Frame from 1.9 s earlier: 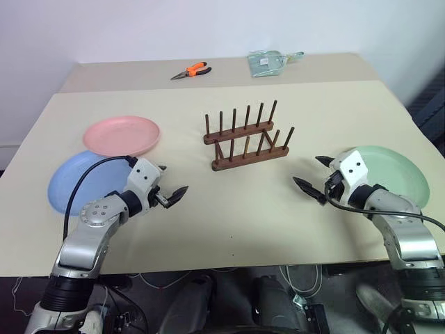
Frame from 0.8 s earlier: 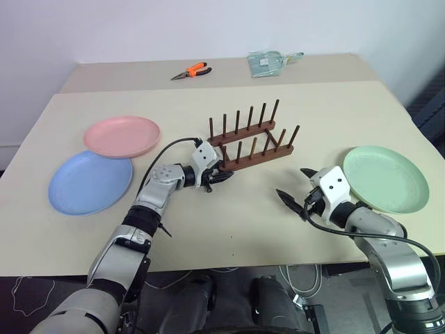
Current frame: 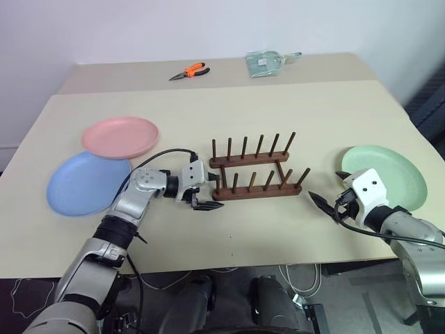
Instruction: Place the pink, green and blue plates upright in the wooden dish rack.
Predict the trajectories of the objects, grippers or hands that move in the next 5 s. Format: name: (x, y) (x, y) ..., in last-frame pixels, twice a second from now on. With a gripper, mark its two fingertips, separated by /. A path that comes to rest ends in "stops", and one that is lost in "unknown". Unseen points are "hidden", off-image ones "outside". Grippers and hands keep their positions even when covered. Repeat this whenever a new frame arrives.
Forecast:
wooden dish rack: (255, 170) (257, 171) (256, 148) (252, 146) (254, 146) (257, 145) (258, 146) (259, 146) (257, 146) (256, 146) (252, 145)
pink plate: (120, 137) (122, 137) (122, 137) (117, 139) (120, 137) (123, 134) (167, 93) (222, 63) (239, 75) (290, 66) (316, 78)
left gripper: (220, 177)/(225, 205) (214, 208)/(217, 217) (223, 173)/(228, 177) (207, 177)/(215, 185) (72, 115)/(89, 117) (89, 148)/(97, 154) (130, 104)/(132, 110) (181, 68)/(181, 74) (189, 50)/(180, 64) (148, 45)/(124, 51) (213, 138)/(229, 153)
right gripper: (335, 173)/(308, 191) (296, 200)/(292, 203) (288, 171)/(283, 173) (289, 180)/(277, 193) (270, 174)/(253, 198) (266, 171)/(248, 196) (258, 130)/(241, 164) (245, 93)/(233, 134) (248, 107)/(246, 128) (282, 99)/(282, 105) (313, 93)/(306, 95)

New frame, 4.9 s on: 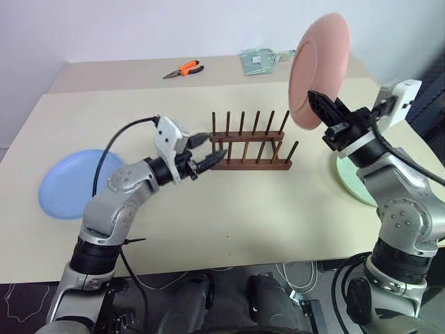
pink plate: (318, 72) (304, 101) (295, 119) (295, 121) (295, 121) (292, 120) stops
green plate: (379, 175) (380, 176) (381, 176) (382, 177) (395, 108) (322, 40) (260, 76) (255, 109) (255, 120) stops
blue plate: (82, 184) (83, 184) (84, 184) (84, 184) (84, 184) (81, 186) (80, 186) (80, 186) (79, 187) (68, 184) (59, 180)
left gripper: (211, 135)/(227, 150) (222, 150)/(236, 168) (230, 162)/(242, 182) (234, 167)/(245, 186) (231, 168)/(242, 188) (213, 162)/(226, 179) (196, 160)/(210, 175) (188, 156)/(207, 175) (93, 152)/(115, 165) (40, 178)/(55, 188) (50, 197)/(54, 205)
right gripper: (312, 90)/(308, 92) (315, 102)/(298, 107) (342, 117)/(315, 125) (358, 169)/(341, 175) (364, 122)/(358, 124) (325, 28)/(318, 29) (264, 63)/(258, 63) (269, 72)/(251, 78) (252, 72)/(228, 101) (221, 89)/(202, 132) (211, 100)/(194, 142)

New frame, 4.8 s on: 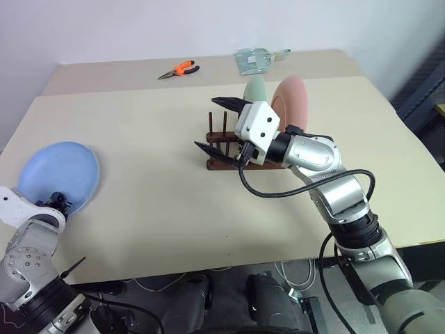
blue plate: (58, 180) (59, 181) (60, 181) (98, 134) (168, 49) (197, 69) (196, 64) (223, 28) (218, 76) (218, 101) (215, 120)
left gripper: (51, 197)/(56, 205) (48, 198)/(52, 205) (45, 199)/(48, 205) (60, 147)/(63, 153) (121, 43)/(121, 50) (142, 48)/(136, 57) (96, 20)/(67, 40) (113, 107)/(88, 121) (167, 159)/(141, 149) (172, 164)/(147, 153) (175, 165)/(151, 153)
right gripper: (211, 99)/(194, 142) (211, 101)/(194, 143) (211, 103)/(193, 143) (208, 100)/(193, 141) (197, 91)/(191, 130) (198, 108)/(202, 115) (198, 100)/(196, 107) (227, 48)/(208, 48) (218, 77)/(212, 78) (217, 92)/(210, 92) (220, 97)/(204, 97)

